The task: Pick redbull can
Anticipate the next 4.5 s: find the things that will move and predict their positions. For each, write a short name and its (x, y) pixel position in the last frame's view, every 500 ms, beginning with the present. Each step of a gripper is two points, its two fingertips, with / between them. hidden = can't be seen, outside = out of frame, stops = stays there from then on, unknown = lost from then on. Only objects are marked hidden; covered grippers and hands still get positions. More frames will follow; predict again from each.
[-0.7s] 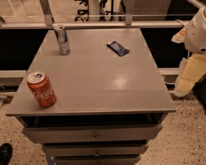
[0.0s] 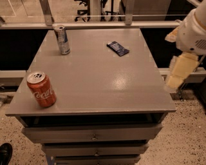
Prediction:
robot gripper: (168, 89)/(166, 39) (147, 80)/(150, 34) (126, 70)/(135, 29) (108, 62)/(122, 25) (90, 49)/(109, 23) (71, 44)/(90, 23) (58, 43)/(77, 24) (52, 43)/(70, 26) (55, 39)/(67, 27) (56, 36)/(65, 29)

